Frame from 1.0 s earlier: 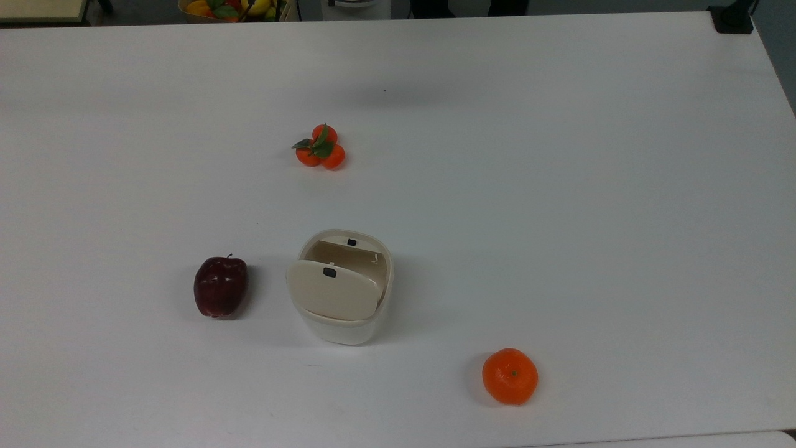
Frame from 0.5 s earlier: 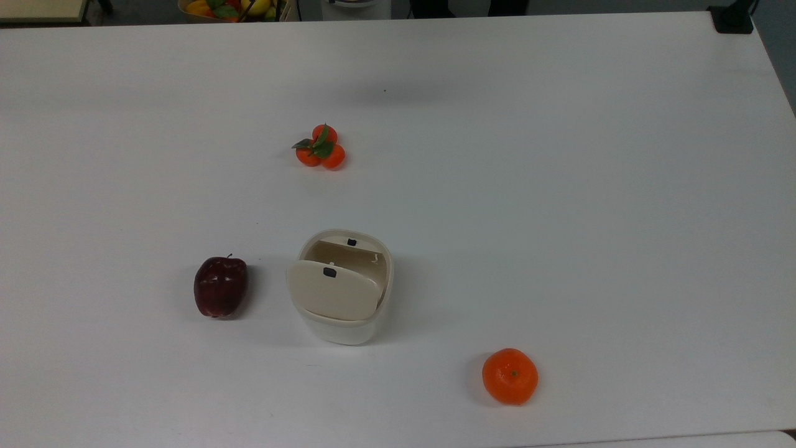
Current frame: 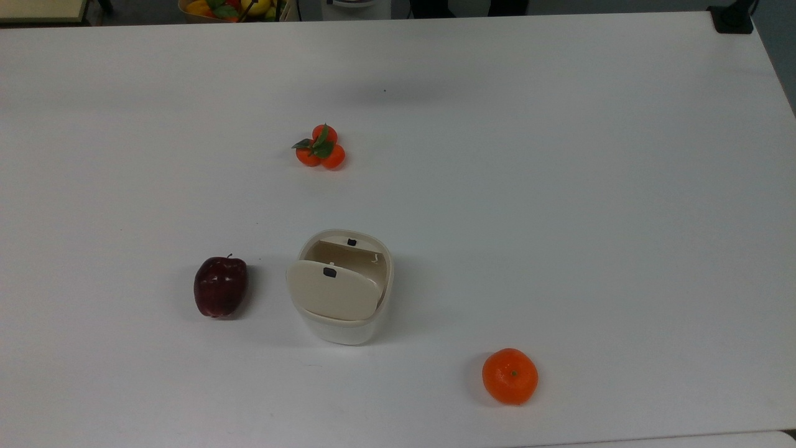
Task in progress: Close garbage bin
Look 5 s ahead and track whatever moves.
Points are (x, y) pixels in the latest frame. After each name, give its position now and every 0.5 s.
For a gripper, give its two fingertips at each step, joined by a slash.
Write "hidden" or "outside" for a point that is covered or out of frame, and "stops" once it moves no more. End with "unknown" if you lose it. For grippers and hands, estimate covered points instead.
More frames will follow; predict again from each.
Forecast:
cream garbage bin lid: (333, 290) (333, 290) (333, 290) (333, 290) (333, 290) (333, 290) (334, 289) (334, 286) (338, 278) stops
gripper: outside/(327, 1) (286, 7)/(302, 8) (293, 19)/(294, 19) (293, 107)/(293, 107) (292, 193)/(292, 193) (309, 257)/(310, 257) (325, 280)/(326, 280) (326, 279)/(326, 279) (332, 257)/(333, 257) (347, 249)/(347, 249) (348, 252)/(349, 252)

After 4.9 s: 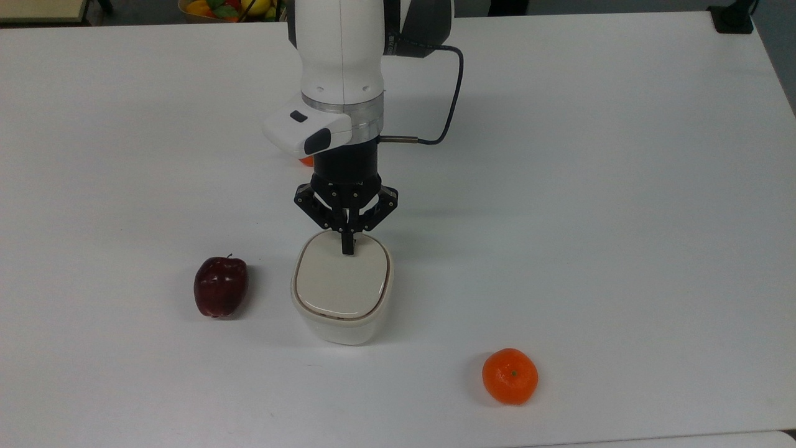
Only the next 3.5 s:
gripper: (348, 251)/(349, 252) (349, 253)/(349, 253) (349, 254)/(349, 254) (349, 254)/(349, 254) (348, 250)/(349, 250) (338, 172)/(339, 172) (330, 58)/(331, 58) (312, 14)/(335, 15)

